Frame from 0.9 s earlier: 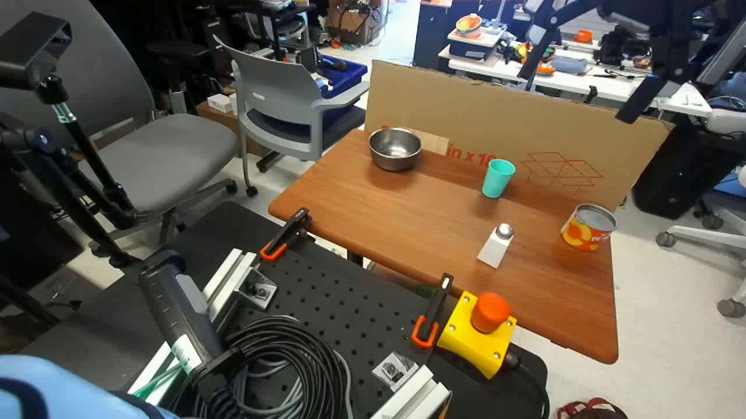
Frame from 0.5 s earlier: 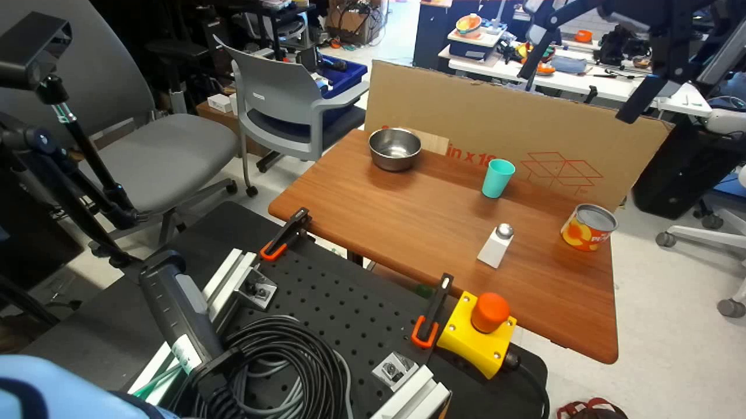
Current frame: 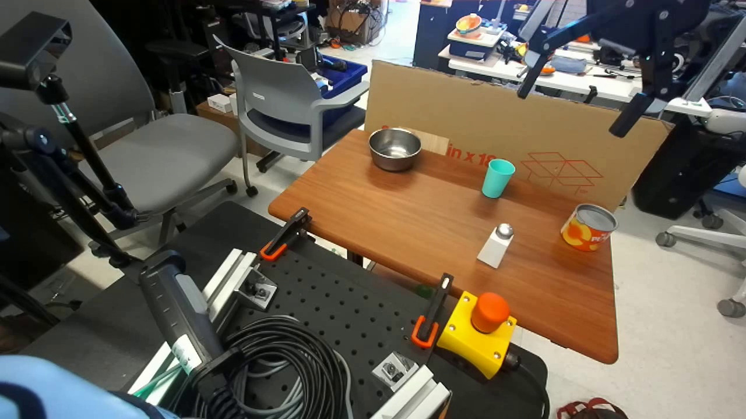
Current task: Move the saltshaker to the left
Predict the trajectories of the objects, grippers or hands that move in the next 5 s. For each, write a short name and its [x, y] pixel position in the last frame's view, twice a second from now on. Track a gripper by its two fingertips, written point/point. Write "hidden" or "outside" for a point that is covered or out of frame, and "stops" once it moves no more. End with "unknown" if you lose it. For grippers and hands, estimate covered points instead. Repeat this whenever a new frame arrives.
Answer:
white saltshaker with metal cap: [495, 247] [495, 247] [495, 247] [497, 247] [498, 248] [498, 242] [461, 211] [416, 196] [400, 197] [400, 202] [401, 206]
gripper: [614, 135]/[526, 101] [565, 188]/[497, 167] [527, 217]/[470, 198] [523, 238]/[470, 218] [510, 247]/[482, 234] [514, 247]/[494, 238] [475, 206]/[457, 199] [418, 195]/[400, 189] [411, 194]/[394, 190] [409, 201]/[391, 196] [415, 207]/[391, 200]

